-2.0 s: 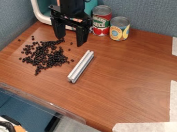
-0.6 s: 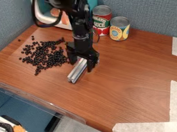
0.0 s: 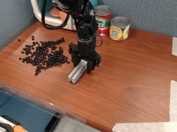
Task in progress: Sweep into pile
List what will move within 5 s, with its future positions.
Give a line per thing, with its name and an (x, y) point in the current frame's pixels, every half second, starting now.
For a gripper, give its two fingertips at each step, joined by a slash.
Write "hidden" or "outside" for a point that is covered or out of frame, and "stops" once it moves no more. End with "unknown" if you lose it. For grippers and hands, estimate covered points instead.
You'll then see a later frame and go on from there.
silver aluminum bar: (81, 67) (82, 66) (78, 61) (78, 57) (72, 52) (63, 48) (51, 47) (40, 47) (39, 50) (55, 52) (65, 67)
pile of black beans: (45, 55) (45, 55) (45, 55) (45, 55) (45, 55) (43, 55) (38, 55) (33, 55) (31, 55) stops
black robot gripper: (76, 67)/(89, 73) (78, 66)/(85, 71) (74, 62)/(82, 66) (74, 58)/(81, 62) (68, 52)/(76, 56) (58, 48)/(66, 51) (46, 47)/(54, 49) (35, 48)/(43, 50) (33, 51)/(42, 53) (49, 52)/(58, 55) (60, 68)/(69, 71)

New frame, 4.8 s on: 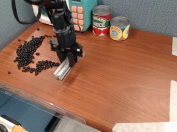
silver aluminum bar: (68, 62) (61, 72) (54, 67) (46, 62) (39, 58) (33, 53) (28, 48) (23, 43) (37, 52) (53, 63) (55, 59)
pile of black beans: (31, 55) (31, 55) (31, 55) (30, 54) (28, 53) (25, 52) (24, 51) (22, 50) stops
black robot gripper: (63, 63)/(72, 66) (56, 71)/(64, 75) (49, 67)/(56, 71) (43, 62)/(49, 67) (36, 57)/(41, 62) (30, 52)/(35, 57) (24, 47)/(30, 53) (19, 42)/(26, 48) (33, 52)/(40, 57) (48, 62)/(55, 67) (50, 58)/(58, 62)

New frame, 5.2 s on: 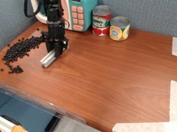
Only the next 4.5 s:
silver aluminum bar: (55, 54) (55, 44) (53, 40) (37, 43) (37, 56) (38, 69) (32, 70) (24, 60) (27, 61) (43, 67)
pile of black beans: (22, 50) (22, 50) (22, 50) (19, 50) (19, 50) (19, 50) (19, 49) (18, 49) stops
black robot gripper: (50, 53)/(58, 57) (50, 44)/(58, 47) (48, 39)/(56, 42) (32, 43)/(40, 46) (32, 56)/(40, 60) (33, 69)/(40, 74) (28, 69)/(34, 75) (20, 59)/(25, 65) (23, 60)/(29, 66) (39, 66)/(45, 72)

